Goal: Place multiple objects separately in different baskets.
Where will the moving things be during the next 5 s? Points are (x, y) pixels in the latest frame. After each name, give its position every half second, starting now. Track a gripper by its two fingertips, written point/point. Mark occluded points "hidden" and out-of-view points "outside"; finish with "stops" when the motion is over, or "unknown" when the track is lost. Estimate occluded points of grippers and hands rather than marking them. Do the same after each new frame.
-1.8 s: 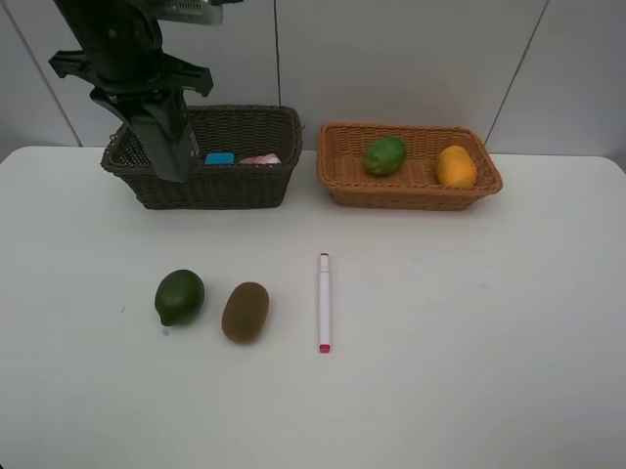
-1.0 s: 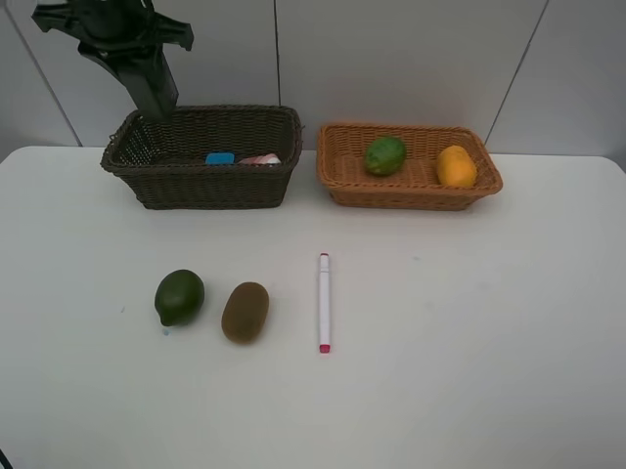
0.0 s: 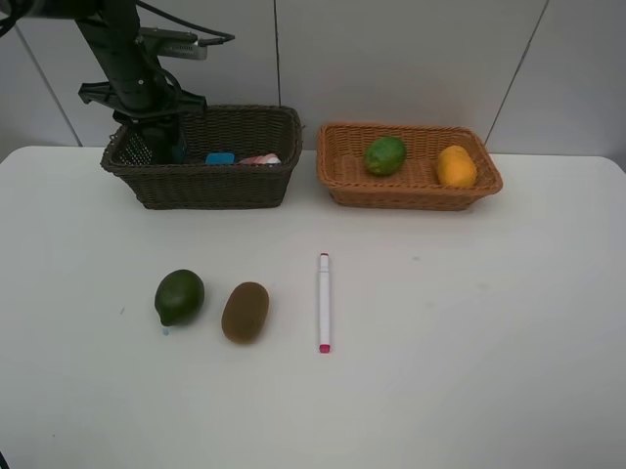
dark green bottle: (169, 149) (171, 150) (178, 152) (200, 152) (209, 152) stops
black robot gripper: (159, 161)/(183, 153) (144, 148)/(186, 150) (131, 135)/(186, 144) (122, 125)/(180, 129) (92, 94)/(158, 100) (117, 75)/(190, 85) (127, 116)/(201, 128) (125, 202)/(196, 215) (123, 277)/(193, 291) (124, 294)/(192, 307) (133, 306)/(200, 319)

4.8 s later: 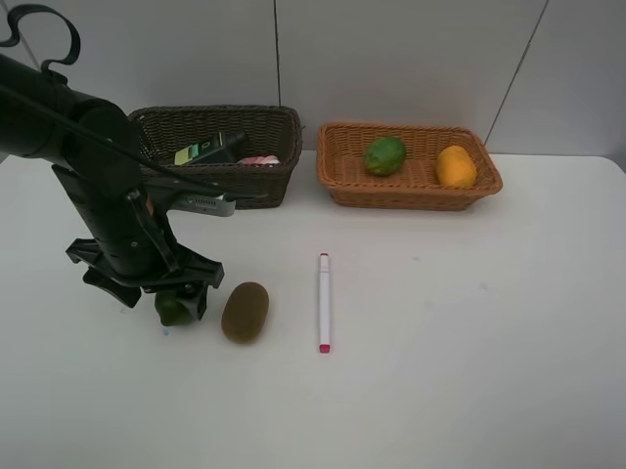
dark green lime: (180, 297) (180, 297) (180, 297) (179, 298) (178, 294) (176, 269) (167, 177) (212, 124) (254, 91) (293, 84) (322, 102)
black robot gripper: (131, 307)/(199, 320) (137, 306)/(202, 318) (143, 308)/(206, 320) (150, 310)/(204, 321) (155, 307)/(202, 316) (155, 283)/(203, 291) (147, 198)/(201, 199) (194, 137)/(243, 142) (240, 104)/(282, 105) (283, 99)/(317, 96) (313, 117)/(345, 114)

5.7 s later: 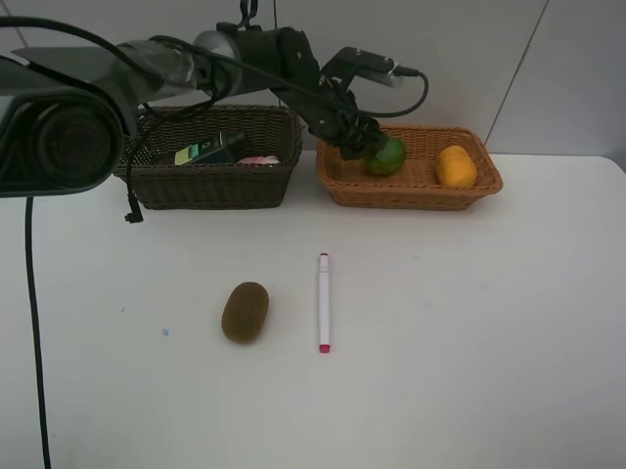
dark green lime: (353, 145) (352, 148) (348, 158) (345, 167) stops
black robot gripper: (345, 158)/(375, 154) (342, 156)/(374, 157) (332, 151)/(374, 164) (322, 144)/(373, 166) (307, 119)/(368, 136) (305, 103)/(376, 116) (244, 166)/(324, 183) (203, 246)/(280, 268) (192, 288)/(268, 308) (201, 305)/(272, 322) (203, 309)/(272, 326)

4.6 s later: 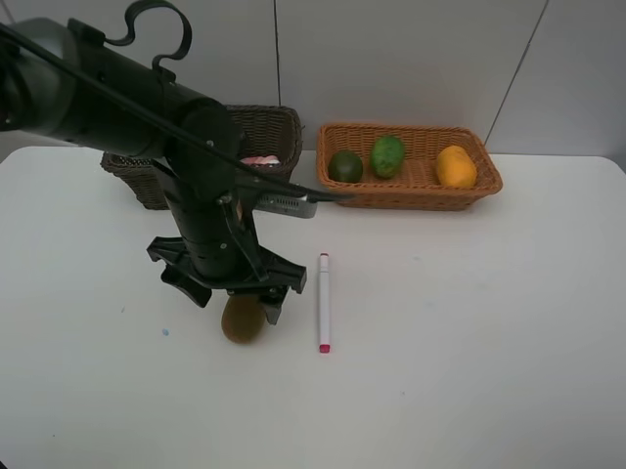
brown kiwi: (246, 313) (246, 313) (246, 313) (239, 313) (238, 314) (236, 286) (258, 182) (308, 120) (375, 88) (406, 87) (411, 105)
black robot gripper: (202, 307)/(273, 323) (204, 309)/(272, 326) (205, 312)/(271, 329) (217, 318)/(261, 327) (217, 319)/(260, 329) (213, 290)/(258, 301) (231, 188)/(283, 199) (282, 128)/(331, 136) (357, 97)/(394, 98) (391, 98)/(422, 95) (398, 120)/(427, 115)

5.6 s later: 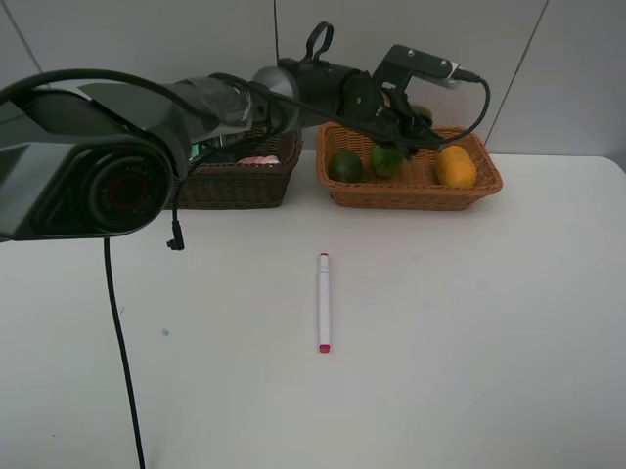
brown kiwi: (419, 128) (418, 141) (418, 153) (418, 166) stops
black robot gripper: (406, 148)/(433, 140) (394, 139)/(431, 137) (381, 130)/(429, 135) (369, 121)/(428, 132) (333, 138)/(401, 148) (326, 123)/(403, 134) (321, 120)/(410, 128) (254, 179)/(350, 192) (250, 233)/(341, 239) (262, 260)/(347, 266) (273, 282)/(351, 290)

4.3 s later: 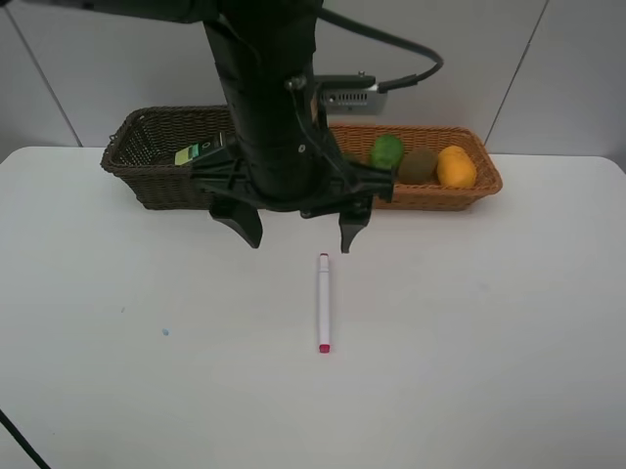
black robot gripper: (256, 247)/(345, 252) (269, 275)/(349, 283) (278, 292)/(353, 299) (283, 306)/(354, 313) (282, 313)/(352, 319) (282, 312)/(351, 316) (283, 312)/(350, 316) (281, 316)/(349, 320) (281, 318)/(348, 322) (307, 323)/(325, 324) (307, 323)/(325, 324)

